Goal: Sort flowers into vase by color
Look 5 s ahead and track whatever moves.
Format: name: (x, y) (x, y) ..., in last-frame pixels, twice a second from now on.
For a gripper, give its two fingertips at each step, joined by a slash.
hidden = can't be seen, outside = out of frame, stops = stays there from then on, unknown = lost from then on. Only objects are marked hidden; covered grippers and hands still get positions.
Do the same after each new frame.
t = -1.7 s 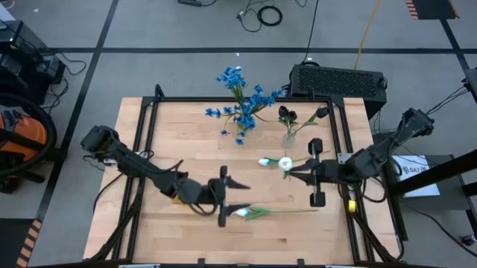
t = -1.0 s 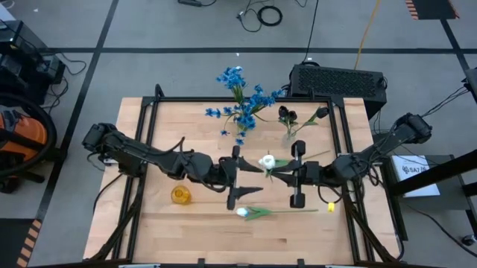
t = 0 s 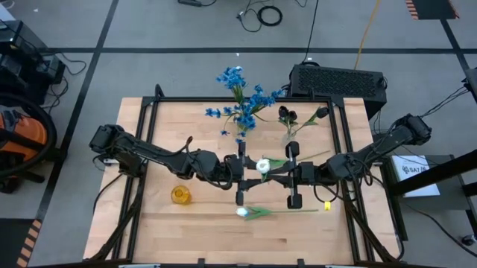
white tulip: (263, 169) (263, 166) (235, 165) (192, 170) (180, 170) (169, 165) (172, 165) (179, 177) (182, 185) (185, 194) (186, 197)
white tulip: (263, 212) (263, 212) (263, 212) (263, 212) (263, 212) (263, 212) (262, 213) (257, 214) (255, 207) (254, 201) (249, 192)
robot's left gripper: (270, 169)/(270, 179) (263, 173)/(263, 173) (234, 172)/(234, 172) (198, 179)/(198, 179) (189, 185)/(189, 185) (177, 176)/(177, 176) (176, 176)/(176, 176) (181, 183)/(181, 184) (181, 189)/(181, 194) (179, 183)/(178, 194) (189, 165)/(192, 177)
robot's right gripper: (264, 174)/(264, 173) (264, 173)/(264, 170) (272, 179)/(272, 168) (276, 204)/(274, 195) (276, 214)/(275, 206) (273, 212)/(273, 208) (271, 212)/(271, 212) (268, 213)/(268, 213) (264, 215)/(264, 215) (256, 211)/(256, 211) (254, 196)/(254, 196)

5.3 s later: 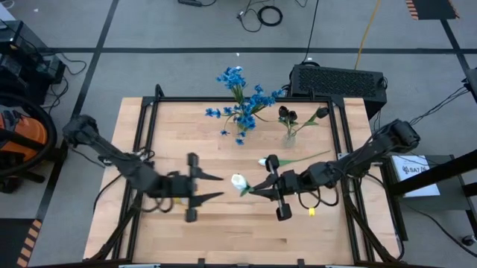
white tulip: (241, 185) (239, 185) (237, 184) (239, 181) (241, 178) (224, 170) (174, 163) (138, 153) (145, 154) (165, 164) (169, 165)
robot's left gripper: (223, 179)/(223, 193) (245, 176)/(244, 188) (250, 181)/(248, 192) (250, 184)/(249, 190) (249, 186)/(249, 187) (239, 181)/(238, 182) (189, 169)/(188, 170) (151, 159)/(151, 160) (160, 166)/(160, 167) (173, 174)/(172, 175) (175, 173)/(174, 174)
robot's right gripper: (250, 191)/(250, 190) (248, 190)/(248, 189) (246, 185)/(246, 185) (246, 186)/(246, 185) (246, 186)/(246, 180) (261, 184)/(260, 172) (280, 187)/(278, 174) stops

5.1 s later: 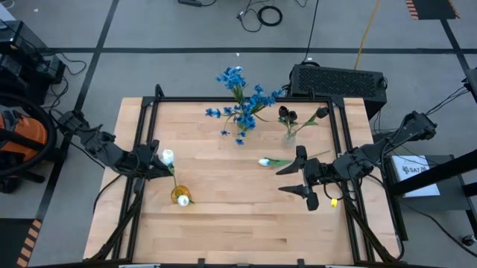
white tulip: (170, 165) (177, 167) (183, 162) stops
robot's left gripper: (175, 172)/(174, 175) (173, 169)/(171, 177) (168, 141)/(167, 150) (185, 147)/(186, 157) (189, 149)/(191, 159) stops
robot's right gripper: (279, 188)/(276, 175) (282, 190)/(281, 177) (291, 194)/(291, 182) (297, 181)/(299, 171) (298, 169)/(300, 161) (294, 166)/(295, 160) (292, 165)/(293, 158) (293, 166)/(295, 158) (292, 166)/(294, 160) (288, 168)/(288, 165) (286, 165)/(287, 161)

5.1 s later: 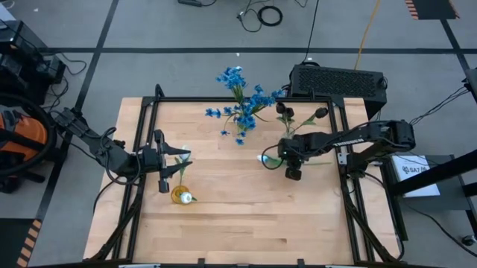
white tulip: (282, 162) (282, 162) (282, 163) (269, 175) (263, 180) (266, 176) (252, 186) (245, 185) (241, 183) (237, 181) (194, 180)
robot's left gripper: (191, 152)/(193, 162) (191, 152)/(193, 162) (191, 152)/(193, 162) (192, 153)/(193, 163) (199, 148)/(202, 158) (228, 172)/(230, 183) (233, 176)/(235, 186) (239, 178)/(240, 189) (240, 179)/(241, 189) (239, 185)/(239, 186) (208, 189)/(208, 190)
robot's right gripper: (288, 164)/(289, 160) (290, 165)/(291, 161) (291, 165)/(291, 165) (278, 176)/(278, 176) (261, 190)/(261, 190) (264, 180)/(264, 180) (243, 189)/(243, 189) (238, 189)/(238, 188) (236, 186)/(236, 186) (235, 185)/(235, 182) (248, 182)/(247, 169)

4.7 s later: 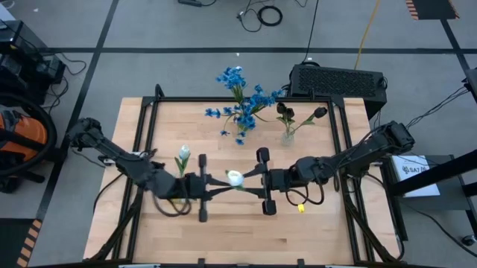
white tulip: (236, 180) (173, 179) (156, 174) (158, 168) (155, 169) (154, 170) (156, 174) (160, 175) (161, 173) (158, 168) (156, 164)
robot's left gripper: (235, 186)/(235, 187) (187, 190)/(187, 191) (169, 181)/(169, 182) (166, 180)/(166, 181) (166, 181)/(166, 182) (163, 186)/(163, 187) (166, 187)/(166, 188) (168, 189)/(168, 191) (169, 189)/(168, 201) (167, 177)/(165, 188) (166, 174)/(165, 184)
robot's right gripper: (236, 187)/(236, 178) (256, 181)/(255, 168) stops

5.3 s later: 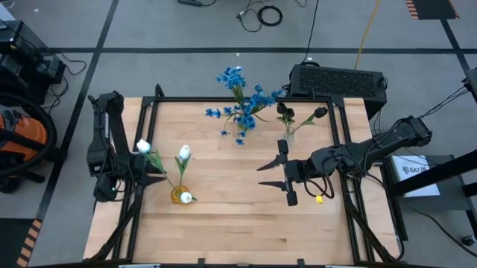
white tulip: (186, 197) (165, 182) (157, 189) (157, 188) (166, 197) (175, 205) (177, 220) (177, 220) (168, 223) stops
white tulip: (183, 162) (189, 153) (192, 175) (189, 185) (197, 186) (204, 187) (206, 196) (208, 198) (207, 207) stops
white tulip: (154, 161) (155, 165) (160, 166) (165, 170) (170, 171) (176, 172) (180, 175) (183, 176) stops
yellow glass vase: (180, 195) (178, 178) (180, 181) (182, 184) (185, 189) (189, 195) (191, 203) (191, 205) stops
robot's left gripper: (166, 173)/(166, 179) (171, 170)/(171, 171) (174, 173)/(174, 174) (178, 177)/(178, 178) (182, 180)/(182, 181) (186, 184)/(186, 185) (189, 189)/(189, 189) (191, 189)/(191, 190) (190, 189)/(190, 192) (181, 177)/(182, 185) (180, 158)/(180, 159)

